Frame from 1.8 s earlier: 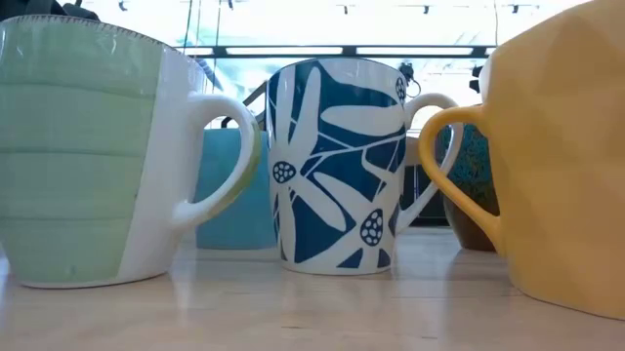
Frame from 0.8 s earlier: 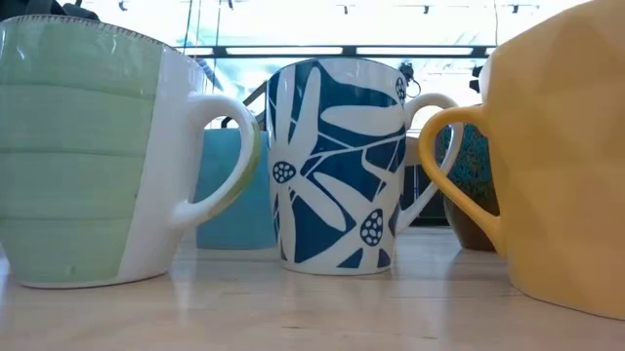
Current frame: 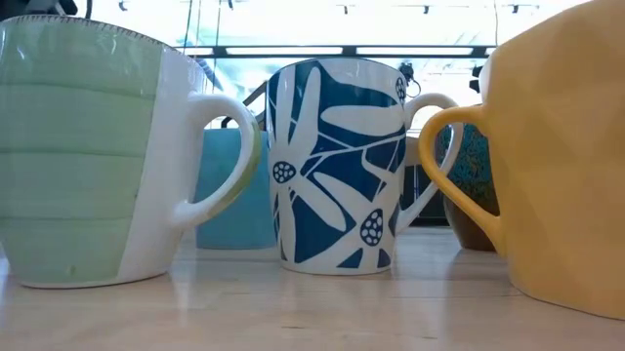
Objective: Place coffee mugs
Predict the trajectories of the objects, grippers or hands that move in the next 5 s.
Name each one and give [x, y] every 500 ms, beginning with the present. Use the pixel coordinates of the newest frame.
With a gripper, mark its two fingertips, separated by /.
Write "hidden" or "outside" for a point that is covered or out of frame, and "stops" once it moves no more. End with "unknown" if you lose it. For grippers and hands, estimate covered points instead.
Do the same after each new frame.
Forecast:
robot's left gripper: [168, 84]/[163, 68] [169, 81]/[163, 66] [163, 26]/[155, 9] [167, 35]/[161, 19] stops
robot's right gripper: [470, 73]/[467, 84] [480, 34]/[475, 51] [475, 27]/[470, 44] [460, 57]/[458, 73] [461, 69]/[456, 83] [525, 82]/[514, 96] outside/[605, 107] outside outside/[618, 147] [614, 145]/[593, 140] [623, 113]/[603, 113]

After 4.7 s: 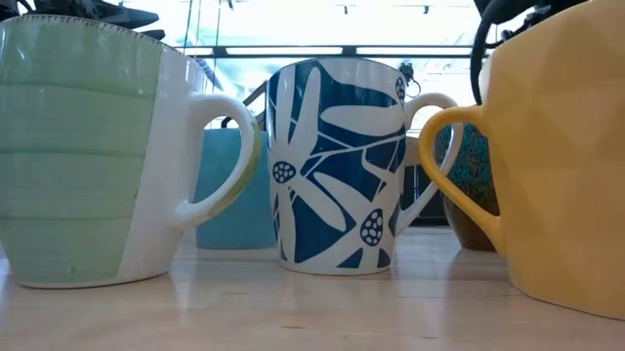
glossy dark teal mug: hidden hidden hidden hidden hidden hidden hidden hidden hidden [477, 72] [445, 77]
robot's left gripper: [166, 33]/[160, 17] [166, 33]/[160, 17] [166, 32]/[160, 17] [166, 32]/[160, 18] [167, 33]/[161, 19] [167, 34]/[161, 19] [167, 34]/[161, 20] [167, 35]/[162, 20] [170, 49]/[165, 33] stops
robot's right gripper: [606, 141]/[586, 136] outside outside outside outside outside outside outside outside/[623, 94] [523, 63]/[516, 64] [470, 71]/[465, 71]

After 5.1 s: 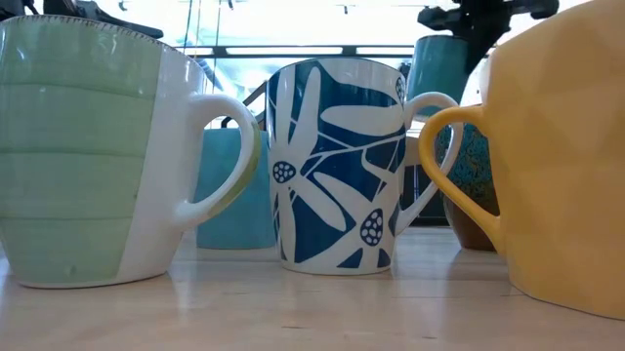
glossy dark teal mug: [436, 78] [418, 95] [408, 105] [403, 111] [399, 116] stops
robot's right gripper: [464, 75]/[459, 74] [448, 97]/[444, 97] [420, 104]/[417, 104] [422, 111]/[418, 111] [415, 109]/[407, 109] [419, 109]/[408, 107] [424, 104]/[414, 101] [425, 94]/[415, 90] [393, 85]/[389, 83] [384, 88]/[385, 89] [388, 102]/[388, 102]

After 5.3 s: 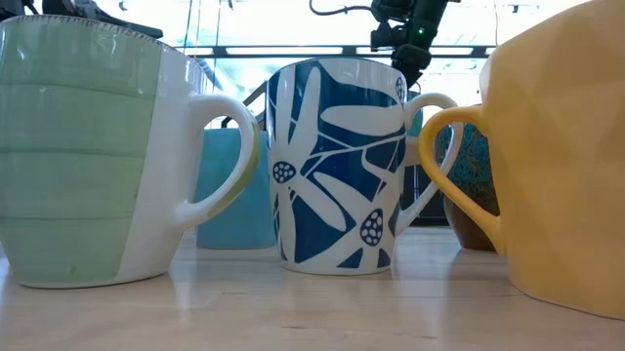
robot's right gripper: [391, 104]/[390, 104] [393, 105]/[391, 104] [392, 106]/[389, 105] [390, 105]/[386, 104] [395, 107]/[392, 106] [396, 97]/[393, 96] [402, 88]/[397, 86] [393, 58]/[390, 62] [398, 27]/[395, 39] [425, 43]/[418, 58] [460, 37]/[444, 58]

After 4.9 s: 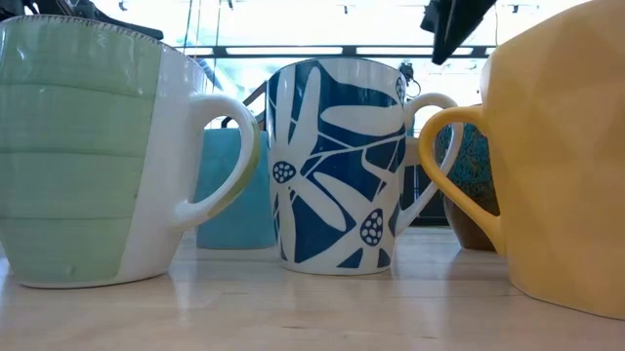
speckled teal and brown mug: [486, 186] [486, 186] [486, 186] [486, 186] [486, 186] [487, 186] [487, 185] [484, 172] [481, 135] [474, 84] [461, 77]
robot's left gripper: [170, 49]/[164, 35] [170, 50]/[165, 37] [171, 51]/[165, 37] [171, 52]/[165, 38] [171, 53]/[165, 39] [171, 53]/[165, 38] [171, 53]/[165, 38] [171, 56]/[166, 41] stops
robot's right gripper: [453, 43]/[439, 62] [510, 60]/[481, 81] [560, 73]/[507, 96] [554, 86]/[503, 105] [572, 122]/[521, 135] [574, 161]/[524, 164] [567, 166]/[533, 168] [537, 171]/[527, 171] [524, 108]/[516, 110] [502, 66]/[495, 68] [489, 85]/[483, 86]

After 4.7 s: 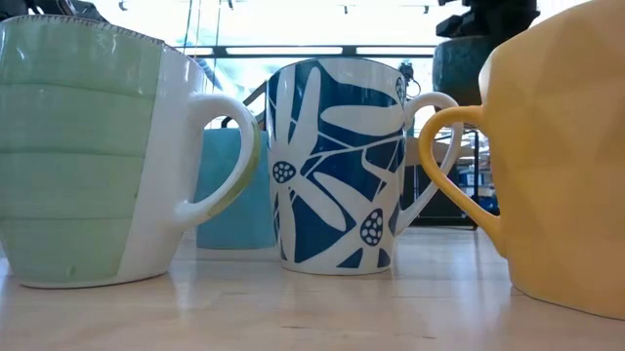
speckled teal and brown mug: [470, 77] [456, 77] [445, 89] [443, 104] [441, 110] [438, 112] stops
robot's left gripper: [171, 59]/[166, 45] [172, 60]/[167, 45] [172, 61]/[167, 47] [172, 61]/[167, 47] [172, 61]/[167, 47] [172, 61]/[167, 47] [172, 61]/[167, 47] [172, 61]/[167, 47] [172, 61]/[167, 47] [159, 49]/[148, 31] [157, 59]/[148, 42]
robot's right gripper: [495, 75]/[489, 77] [480, 79]/[475, 81] [462, 78]/[458, 79] [458, 100]/[454, 101] [452, 102]/[448, 103] [449, 107]/[445, 109] [451, 110]/[445, 112] [447, 101]/[441, 104] [436, 70]/[431, 74] [390, 39]/[386, 50] [358, 49]/[354, 59]

